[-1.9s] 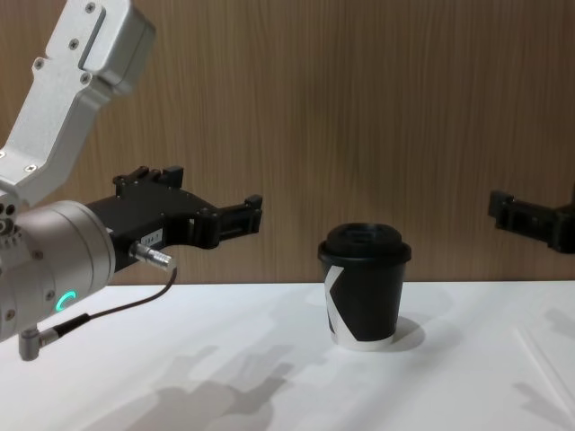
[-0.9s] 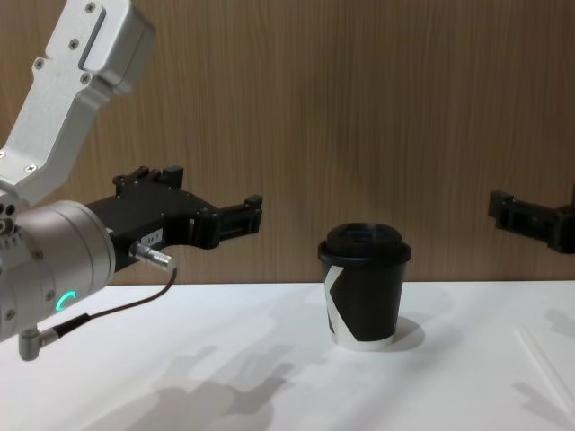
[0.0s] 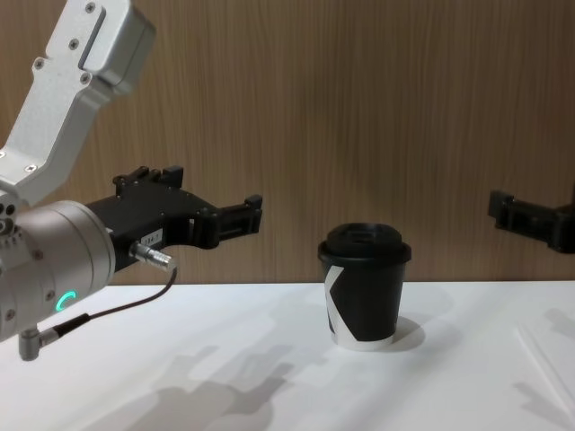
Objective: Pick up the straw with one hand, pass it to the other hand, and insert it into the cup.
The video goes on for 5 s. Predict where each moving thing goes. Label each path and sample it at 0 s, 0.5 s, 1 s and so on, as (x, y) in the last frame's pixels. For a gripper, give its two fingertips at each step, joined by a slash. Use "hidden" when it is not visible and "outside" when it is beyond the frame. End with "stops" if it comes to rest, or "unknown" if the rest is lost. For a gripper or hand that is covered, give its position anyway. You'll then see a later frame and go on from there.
right gripper: (497, 204)/(573, 190) (497, 204)/(573, 190) (504, 208)/(573, 196) (512, 237)/(573, 224) (515, 261)/(573, 247) (516, 278)/(573, 264) (516, 303)/(573, 288) (519, 344)/(573, 325) (527, 370)/(573, 350) (531, 379)/(573, 359) (535, 388)/(573, 367)

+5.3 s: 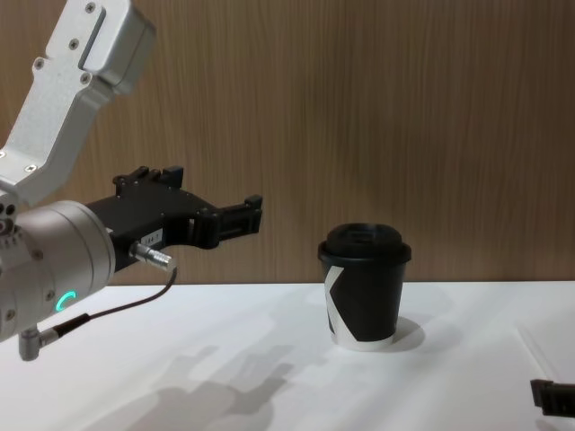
white straw: (550, 377) (550, 377) (550, 377) (550, 377) (550, 377) (550, 377) (550, 377) (538, 375) (523, 373) (517, 373) (517, 373)
right gripper: (537, 393)/(573, 373) (535, 402)/(573, 382) (534, 409)/(573, 389) (537, 413)/(573, 393) (540, 419)/(573, 399) (546, 421)/(573, 402) (563, 418)/(573, 404) (570, 416)/(573, 407) (573, 415)/(573, 409) stops

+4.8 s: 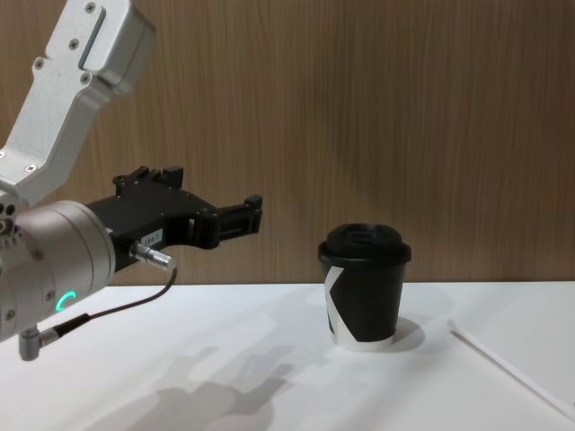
white straw: (517, 373) (517, 373) (536, 346) (552, 274) (544, 191) (509, 119) (456, 71) (429, 48) (413, 46) (408, 46) (406, 46)
left gripper: (175, 174)/(255, 204) (175, 174)/(255, 204) (175, 174)/(255, 204) (175, 174)/(255, 204) (175, 174)/(255, 204) (175, 174)/(255, 204) (175, 174)/(255, 204) (175, 174)/(255, 204) (183, 171)/(262, 199) (203, 139)/(279, 164) (214, 114)/(289, 119)
right gripper: (573, 415)/(573, 410) (573, 415)/(573, 410) (573, 391)/(573, 385) (573, 319)/(573, 313) (573, 229)/(573, 223) (573, 147)/(573, 141) (559, 95)/(562, 88) (529, 72)/(533, 65) (513, 71)/(516, 63) (508, 69)/(510, 61) (506, 69)/(509, 61)

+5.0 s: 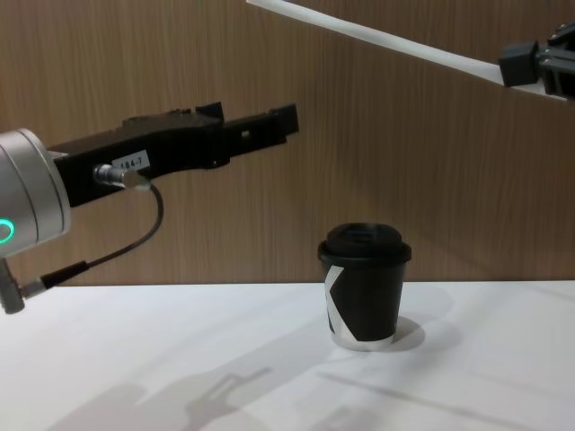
white straw: (406, 46) (406, 46) (406, 46) (406, 46) (406, 46) (406, 46) (406, 46) (406, 46) (407, 49) (405, 51) (398, 63)
left gripper: (214, 114)/(289, 119) (229, 110)/(300, 89) (255, 99)/(323, 64) (282, 80)/(346, 37) (296, 58)/(358, 9) (306, 46)/(367, 0) (314, 41)/(371, 0) (327, 32)/(360, 9) (341, 26)/(352, 19) (344, 25)/(349, 22) (344, 27)/(349, 24)
right gripper: (506, 69)/(509, 61) (505, 69)/(508, 61) (505, 69)/(508, 61) (505, 69)/(508, 61) (505, 69)/(508, 61) (505, 69)/(508, 61) (505, 69)/(508, 61) (505, 69)/(508, 61) (505, 69)/(508, 61) (503, 68)/(507, 59) (492, 85)/(511, 49)

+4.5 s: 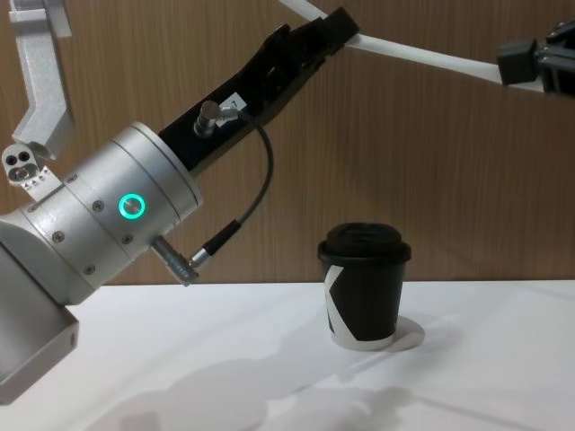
white straw: (405, 51) (398, 63) (391, 76) (379, 76) (365, 84) (335, 106) (340, 112) (345, 116) (350, 115) (352, 118) (355, 147)
left gripper: (344, 25)/(349, 22) (344, 27)/(349, 24) (345, 29)/(349, 26) (348, 28)/(353, 24) (346, 35)/(351, 31) (325, 58)/(331, 58) (329, 65)/(335, 66) (337, 74)/(343, 76) (345, 78)/(352, 81) (349, 85)/(356, 87) (349, 97)/(361, 101)
right gripper: (503, 68)/(507, 59) (492, 85)/(511, 49) (481, 101)/(515, 39) (478, 108)/(518, 32) stops

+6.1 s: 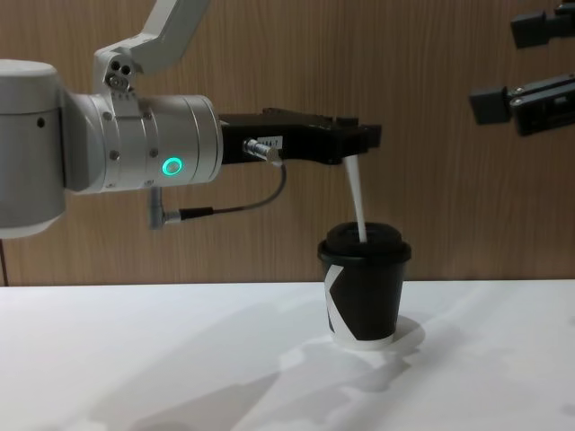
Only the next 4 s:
left gripper: (349, 127)/(374, 136) (343, 128)/(386, 141) (336, 128)/(398, 147) (340, 123)/(410, 142) (344, 111)/(419, 125) (335, 97)/(413, 105) (323, 92)/(399, 99) (310, 94)/(386, 104) (303, 97)/(377, 109)
right gripper: (478, 108)/(518, 32) (472, 68)/(512, 18) (466, 28)/(506, 3) outside outside outside outside outside (378, 0)/(422, 0)

